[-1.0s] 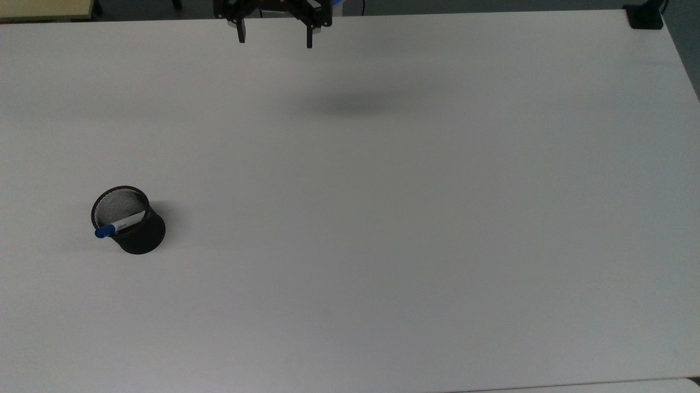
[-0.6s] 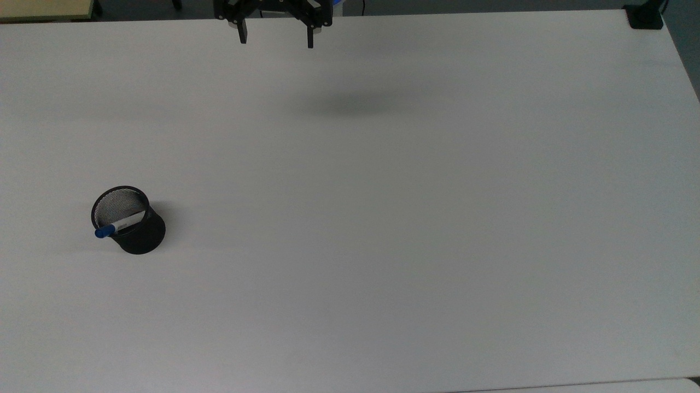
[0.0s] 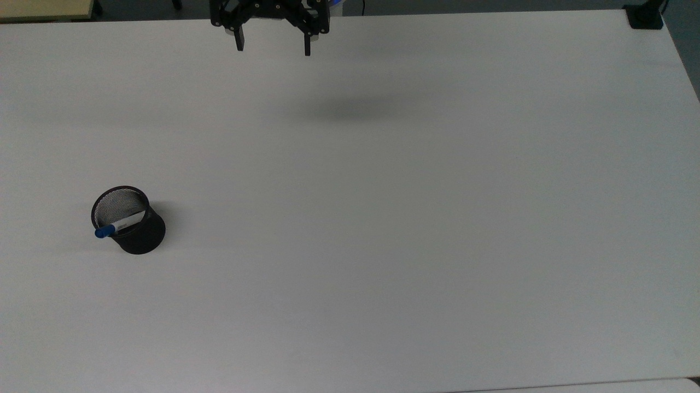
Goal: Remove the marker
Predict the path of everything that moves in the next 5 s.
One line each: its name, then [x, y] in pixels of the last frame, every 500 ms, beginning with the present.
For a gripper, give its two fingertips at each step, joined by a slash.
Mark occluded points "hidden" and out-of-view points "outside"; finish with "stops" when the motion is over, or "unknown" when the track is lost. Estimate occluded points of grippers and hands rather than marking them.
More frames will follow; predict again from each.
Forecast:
white marker with blue cap: [126, 223] [126, 223] [126, 223] [126, 223] [126, 223] [126, 223] [123, 222] [100, 220] [107, 189] [179, 181] [230, 196]
gripper: [244, 46]/[305, 50] [194, 81]/[255, 90] [124, 157]/[178, 173] [92, 200]/[138, 216] [91, 228]/[124, 240] [96, 233]/[111, 239] [96, 233]/[106, 237] [73, 227]/[84, 231] [73, 195]/[84, 198] [166, 192]/[178, 194] [227, 215]/[237, 216]

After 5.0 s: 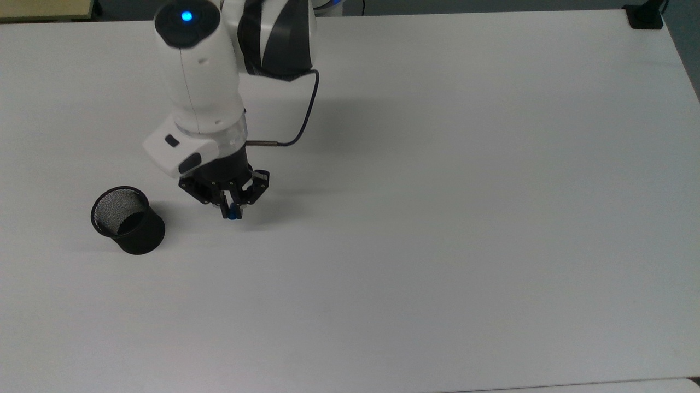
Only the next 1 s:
white marker with blue cap: [230, 195] [245, 221] [237, 225]
gripper: [227, 215]/[237, 215] [233, 230]/[259, 230] [242, 210]/[297, 207]

